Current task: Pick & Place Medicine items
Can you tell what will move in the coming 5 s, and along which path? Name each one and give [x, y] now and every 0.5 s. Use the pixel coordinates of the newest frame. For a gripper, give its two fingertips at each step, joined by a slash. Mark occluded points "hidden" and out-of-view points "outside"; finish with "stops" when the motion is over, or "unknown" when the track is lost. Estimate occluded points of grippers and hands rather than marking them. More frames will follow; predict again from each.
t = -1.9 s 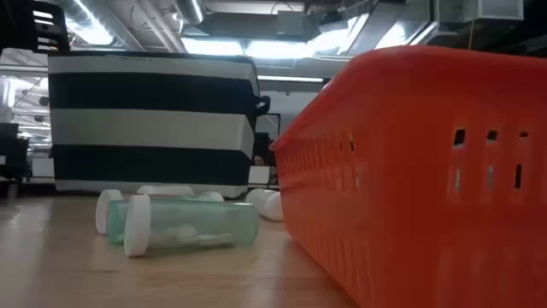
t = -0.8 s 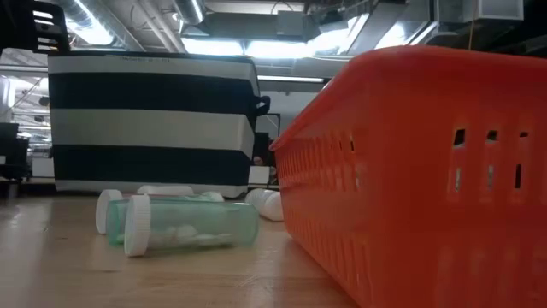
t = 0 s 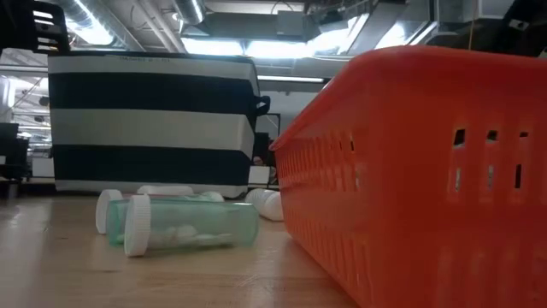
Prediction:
left gripper: outside outside outside [130, 39]/[134, 66] [132, 41]/[134, 68] [135, 58]/[133, 85] [151, 59]/[148, 84] [166, 59]/[163, 83] [185, 68]/[178, 91] [158, 186]/[152, 175] [153, 217]/[140, 204]
right gripper: outside outside outside outside [477, 14]/[452, 40] [489, 6]/[459, 31] [486, 8]/[458, 33] [483, 10]/[457, 34] stops

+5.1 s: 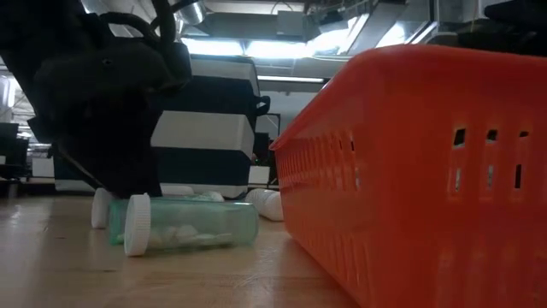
pink pill bottle with white cap: [137, 209] [149, 178] [256, 24] [325, 64] hidden hidden hidden hidden hidden hidden hidden
teal translucent pill bottle: [165, 219] [165, 219] [165, 219] [165, 219] [165, 219] [165, 219] [165, 219] [138, 220] [127, 220] stops
left gripper: [154, 218]/[139, 207] [159, 188]/[146, 177] [255, 23]/[236, 28] [353, 53]/[308, 79] [376, 21]/[345, 66] [289, 91]/[282, 114] [179, 192]/[196, 182] [197, 215]/[176, 201] [203, 223]/[168, 209] [201, 220]/[171, 207] [203, 208]/[183, 195]

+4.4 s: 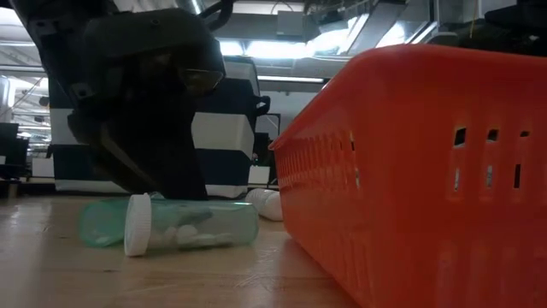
teal translucent pill bottle: [128, 220] [128, 220] [128, 220] [128, 220] [128, 220] [128, 220] [127, 219] [118, 218] [180, 154] [337, 15] hidden
left gripper: [201, 222]/[168, 210] [202, 210]/[181, 197] [204, 198]/[193, 185] [205, 194]/[197, 181] [188, 193]/[190, 182] [198, 150]/[166, 164] [194, 189]/[135, 196] [175, 217]/[125, 215] [222, 157]/[181, 154] [367, 10]/[318, 25] [399, 4]/[364, 38]
right gripper: [485, 16]/[459, 40] [485, 17]/[459, 41] [485, 17]/[460, 41] [485, 17]/[460, 41] [485, 17]/[460, 41] [488, 15]/[461, 40] [501, 12]/[468, 36] [506, 17]/[472, 40] [506, 21]/[473, 43] stops

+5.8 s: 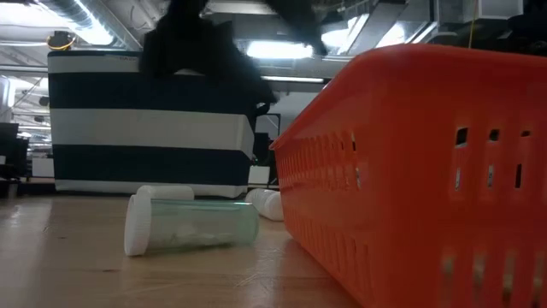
pale green pill bottle with white cap: [191, 224] [191, 224] [191, 224] [188, 222] [185, 220] [264, 83] [354, 16] hidden hidden hidden hidden
left gripper: [323, 53]/[275, 101] [262, 104]/[215, 144] [196, 203]/[165, 203] [187, 222]/[156, 215] [179, 241]/[147, 227] [268, 84]/[226, 89] [373, 42]/[322, 60] [389, 63]/[346, 88] [318, 34]/[299, 62] [185, 43]/[189, 65] [117, 25]/[126, 44]
right gripper: [507, 23]/[473, 44] [509, 27]/[475, 47] [509, 28]/[475, 48] [509, 28]/[475, 48] [509, 28]/[475, 48] [509, 28]/[475, 48] [509, 28]/[475, 48] [499, 17]/[467, 42] [434, 16]/[414, 41] [339, 45]/[338, 62] [288, 98]/[294, 112]

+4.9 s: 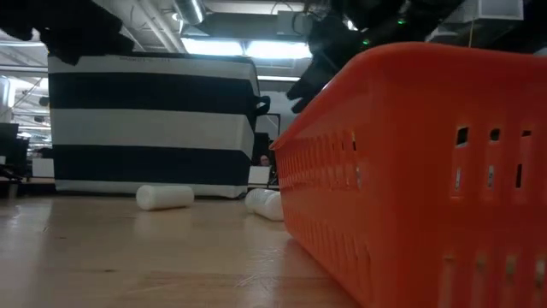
left gripper: [121, 23]/[133, 45] [104, 35]/[97, 37] outside outside outside outside outside outside outside outside outside
right gripper: [288, 95]/[293, 110] [288, 112]/[297, 120] [292, 111]/[302, 119] [295, 109]/[307, 119] [296, 108]/[309, 119] [299, 125]/[316, 133] [307, 165]/[333, 168] [313, 192]/[340, 192] [298, 182]/[318, 182] [274, 150]/[293, 154] outside

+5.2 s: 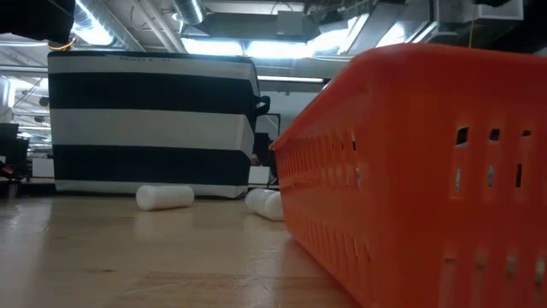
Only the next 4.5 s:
right gripper: outside outside outside outside [354, 70]/[392, 84] [257, 103]/[285, 120] [249, 161]/[285, 167] [250, 182]/[291, 186] [253, 202]/[290, 203] [258, 205]/[281, 203]

